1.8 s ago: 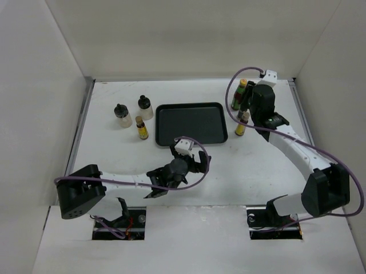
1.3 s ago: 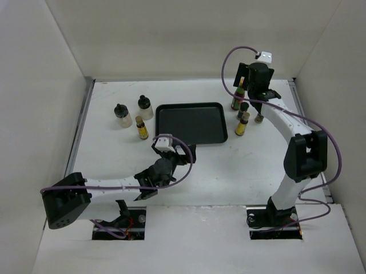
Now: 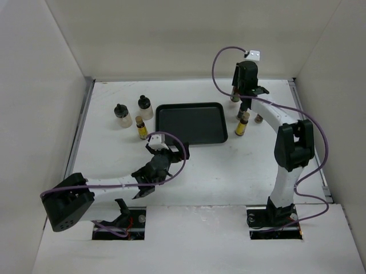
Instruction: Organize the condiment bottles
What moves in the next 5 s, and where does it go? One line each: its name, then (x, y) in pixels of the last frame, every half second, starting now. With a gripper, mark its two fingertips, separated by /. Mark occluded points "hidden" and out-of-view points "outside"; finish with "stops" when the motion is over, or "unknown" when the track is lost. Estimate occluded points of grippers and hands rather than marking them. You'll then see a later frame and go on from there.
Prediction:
red sauce bottle with green label: (237, 87) (205, 94) (194, 101) (192, 106) stops
small yellow-label bottle: (242, 124) (242, 124) (242, 124) (242, 124) (242, 124) (242, 124) (228, 115) (209, 105) (203, 109) stops
robot's left gripper: (168, 144)/(187, 142) (157, 143)/(175, 138) (157, 143)/(174, 138) (158, 143)/(175, 139) (160, 145)/(178, 142) (161, 147)/(179, 143) stops
robot's right gripper: (237, 77)/(244, 78) (198, 84)/(205, 83) (190, 93)/(197, 92) (185, 94)/(202, 93) (238, 100)/(257, 105) (242, 115)/(249, 117) (238, 105)/(245, 106) (210, 96)/(216, 96) (198, 101)/(209, 101) (225, 97)/(240, 100) (237, 103)/(250, 106)

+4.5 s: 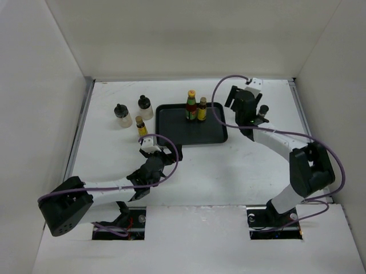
small yellow-label bottle: (142, 128) (142, 128) (142, 128) (142, 128) (142, 128) (142, 128) (142, 128) hidden (168, 109) (170, 112) hidden
robot's left gripper: (162, 148)/(180, 144) (163, 148)/(181, 144) (163, 148)/(180, 144) (162, 147)/(180, 144) (160, 144)/(178, 140) (147, 127)/(166, 121) (132, 119)/(145, 112) (136, 118)/(141, 116) (143, 104)/(149, 102) (164, 101)/(169, 99) (166, 95)/(171, 94)
robot's right gripper: (231, 96)/(246, 101) (238, 104)/(248, 107) (233, 101)/(241, 103) (213, 103)/(222, 104) (209, 109)/(224, 111) (230, 117)/(232, 118) (224, 123)/(236, 127) stops

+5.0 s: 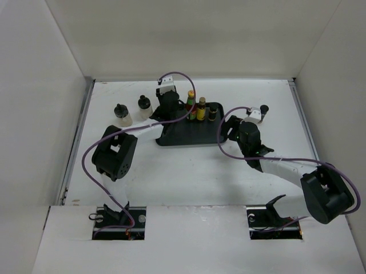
robot's left gripper: (166, 95)/(171, 94) (164, 97)/(173, 96) (156, 95)/(175, 92) (139, 94)/(156, 87) (136, 102)/(152, 96) (134, 105)/(149, 98) (135, 106)/(147, 100) (137, 106)/(147, 102) (148, 113)/(160, 109) (182, 116)/(194, 116) (183, 120)/(198, 120)
robot's right gripper: (222, 124)/(234, 127) (222, 124)/(234, 127) (221, 125)/(234, 128) (221, 125)/(234, 128) (221, 126)/(234, 129) (221, 126)/(233, 130) (220, 127)/(233, 130) (220, 127)/(233, 130) (231, 123)/(234, 124) (237, 121)/(244, 124) (236, 121)/(245, 124)

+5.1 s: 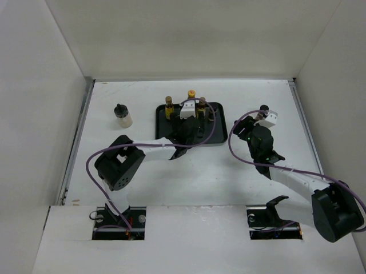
beige shaker with black lid: (123, 116) hidden hidden hidden hidden hidden hidden (169, 128) stops
robot's left gripper: (180, 120)/(198, 120) (135, 105)/(154, 97) (116, 111)/(132, 102) (112, 112)/(126, 104) (115, 115)/(126, 109) (138, 120)/(151, 115) (158, 126)/(170, 124) (161, 125)/(178, 122) (155, 130)/(175, 126) (133, 144)/(149, 136) (136, 145)/(152, 136)
robot's right gripper: (236, 121)/(245, 124) (234, 122)/(245, 126) (233, 122)/(246, 127) (233, 123)/(245, 127) (233, 123)/(245, 127) (233, 123)/(245, 127) (232, 123)/(245, 128) (231, 123)/(244, 128) (245, 104)/(252, 108) (260, 101)/(276, 110) (259, 108)/(267, 111)

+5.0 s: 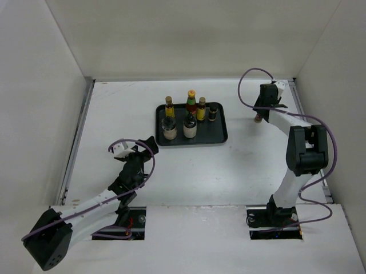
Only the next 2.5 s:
brown spice jar with black cap: (261, 114) (230, 113) (213, 125) stops
robot's right gripper: (259, 107)/(267, 111) (233, 105)/(242, 107) (208, 121)/(217, 122) (213, 113)/(231, 115) (246, 126)/(262, 135) (245, 124)/(259, 133)

